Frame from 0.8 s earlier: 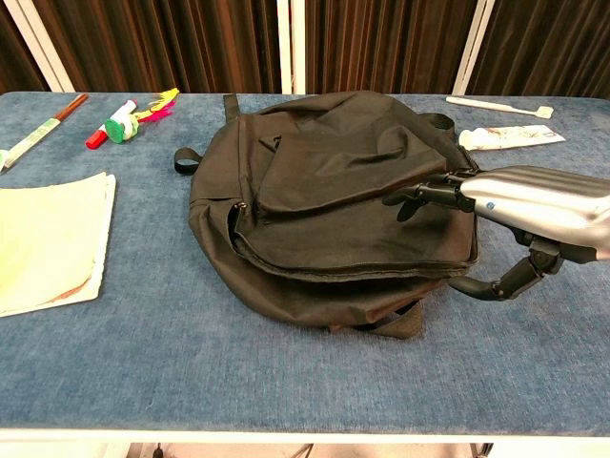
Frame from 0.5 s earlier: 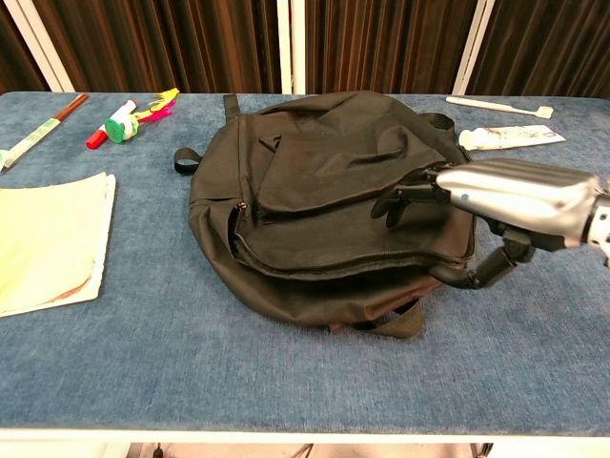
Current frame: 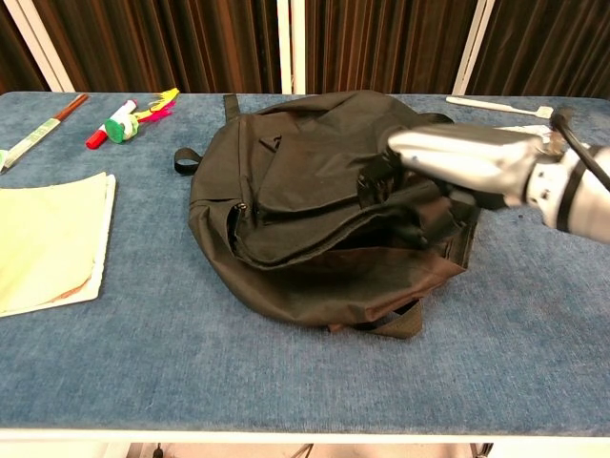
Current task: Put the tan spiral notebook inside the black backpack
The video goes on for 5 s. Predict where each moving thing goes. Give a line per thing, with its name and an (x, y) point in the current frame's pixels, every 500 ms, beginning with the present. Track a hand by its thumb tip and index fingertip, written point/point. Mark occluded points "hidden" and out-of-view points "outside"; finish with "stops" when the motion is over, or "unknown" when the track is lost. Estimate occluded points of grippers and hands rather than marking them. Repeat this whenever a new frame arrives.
black backpack: (335, 208) (343, 185) (348, 167) (348, 168) (349, 168) (351, 167) (352, 166) (352, 164) (351, 162) (348, 161) (345, 160)
tan spiral notebook: (40, 244) (40, 244) (40, 244) (79, 231) (113, 207) (125, 182) (92, 180) (53, 178) (65, 145) (140, 127) (286, 144)
left robot hand: outside outside (0, 272)/(10, 195) (30, 264)/(51, 189) (67, 238)/(91, 180) (84, 198)/(96, 171) (72, 183)/(77, 170) outside outside (84, 102)/(79, 69) (218, 115)/(224, 84)
right robot hand: (398, 234)/(367, 204) (393, 83)/(383, 48) (417, 31)/(410, 5) (412, 39)/(407, 11) (416, 42)/(410, 13) (427, 37)/(422, 10) (432, 34)/(427, 8) (429, 18)/(424, 3) outside outside outside

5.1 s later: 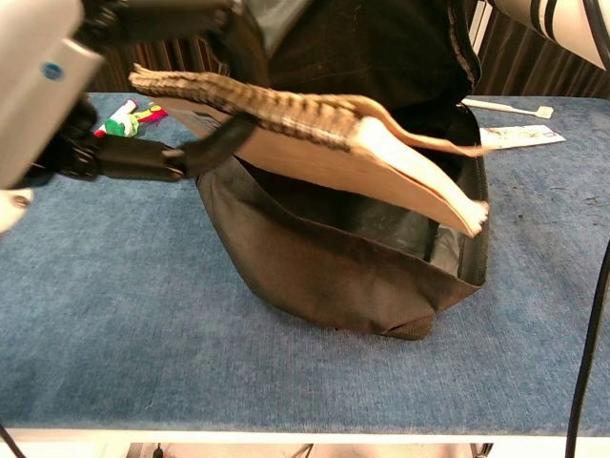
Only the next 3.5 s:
black backpack: (345, 160) (344, 161) (339, 162) (331, 160) (330, 161) (331, 173) (324, 210) (324, 210)
tan spiral notebook: (317, 148) (372, 170) (324, 171) (303, 186) (300, 185) (296, 188) hidden hidden
left robot hand: (252, 118)/(260, 88) (354, 151)/(365, 131) (324, 161)/(332, 144) (300, 197)/(308, 172) (261, 202)/(258, 151) (209, 180)/(178, 116) outside outside

